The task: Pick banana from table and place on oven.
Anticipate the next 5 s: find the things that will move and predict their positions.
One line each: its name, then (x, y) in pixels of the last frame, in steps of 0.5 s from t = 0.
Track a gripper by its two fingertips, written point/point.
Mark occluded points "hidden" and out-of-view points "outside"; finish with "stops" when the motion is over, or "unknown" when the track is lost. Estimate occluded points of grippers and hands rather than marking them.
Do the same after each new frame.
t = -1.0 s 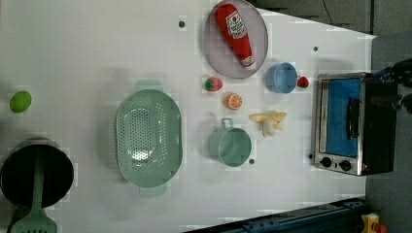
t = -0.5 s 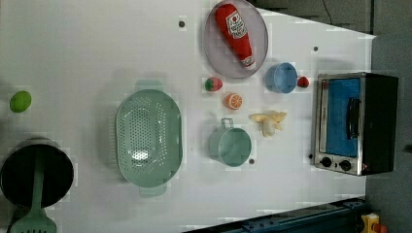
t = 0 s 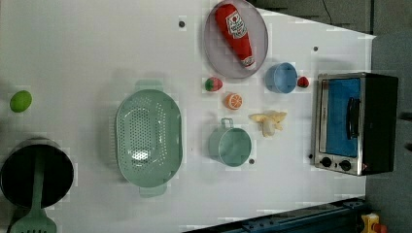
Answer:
peeled plush banana: (268, 122) (268, 122) (268, 122) (268, 122) (269, 123) (278, 123) (316, 115) (376, 111) (399, 123) (388, 135) (383, 136)
black robot gripper: (400, 116)/(408, 150) (302, 119)/(318, 143) (283, 115)/(297, 137) (273, 117)/(283, 133) (267, 120)/(274, 131) (277, 120)/(284, 128) (316, 112)/(324, 121) (378, 106)/(386, 116) (402, 118)/(410, 128) (389, 130)/(396, 138) (384, 128)/(392, 140)

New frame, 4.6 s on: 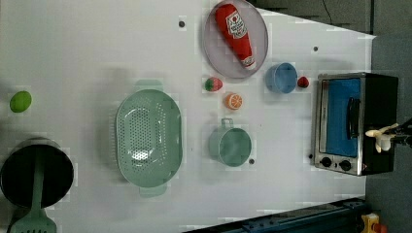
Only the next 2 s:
black robot gripper: (383, 133)/(390, 140) (385, 126)/(392, 140) (387, 120)/(394, 141) (383, 114)/(392, 139) (379, 111)/(388, 137)

